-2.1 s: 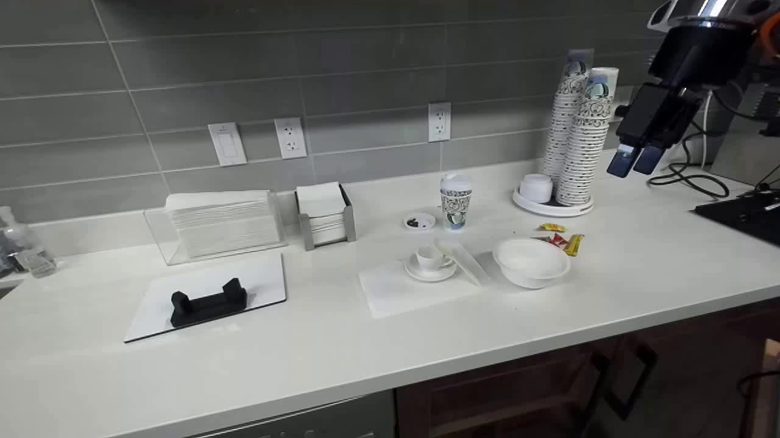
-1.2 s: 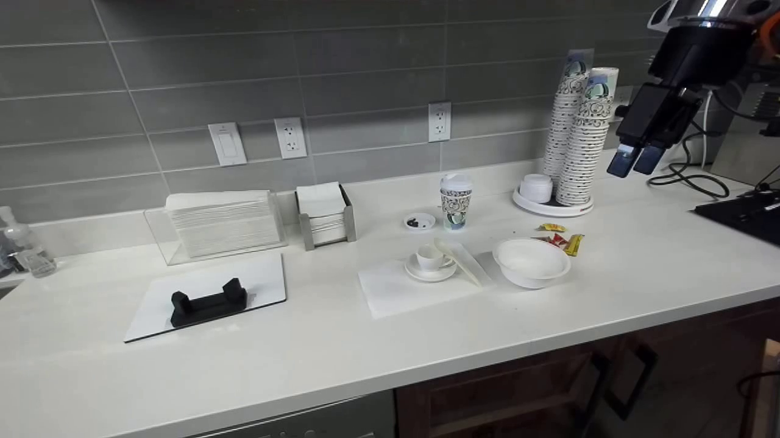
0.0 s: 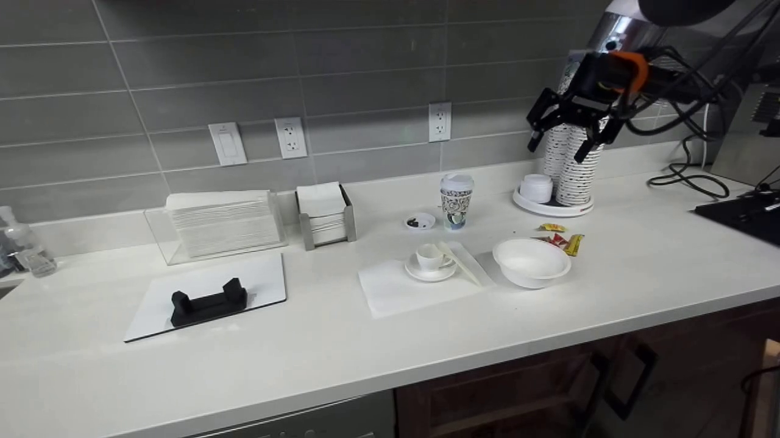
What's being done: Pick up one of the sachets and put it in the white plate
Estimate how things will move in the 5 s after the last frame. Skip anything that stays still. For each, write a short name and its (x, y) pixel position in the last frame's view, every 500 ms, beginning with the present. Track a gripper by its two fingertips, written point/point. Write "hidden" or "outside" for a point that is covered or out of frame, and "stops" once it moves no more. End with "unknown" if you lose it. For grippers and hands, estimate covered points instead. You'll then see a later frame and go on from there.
gripper: (576, 160)/(532, 151) (556, 174)/(518, 165) (569, 183)/(531, 178) (591, 199)/(550, 198) (588, 210)/(548, 210) (592, 213)/(552, 212) (602, 222)/(563, 221) (604, 231)/(564, 231) (604, 231)/(565, 231) (600, 234)/(561, 234) (589, 241)/(564, 240)

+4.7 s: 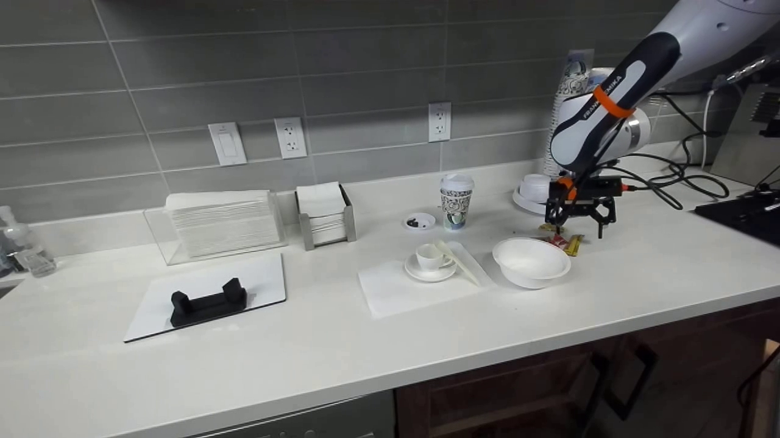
long yellow sachet: (574, 245) (577, 240) (581, 235) (585, 230) (603, 230) (566, 248) (567, 248) (556, 245) (540, 242) (531, 250) (529, 251)
gripper: (599, 237)/(561, 236) (585, 241)/(566, 240) (577, 239)/(576, 239) (587, 227)/(586, 227) (602, 231)/(602, 231) (564, 253)/(563, 253) (565, 253)/(564, 253) (557, 248)/(556, 248) (542, 243)/(541, 243) (540, 247)/(527, 240) (557, 239)/(524, 221)

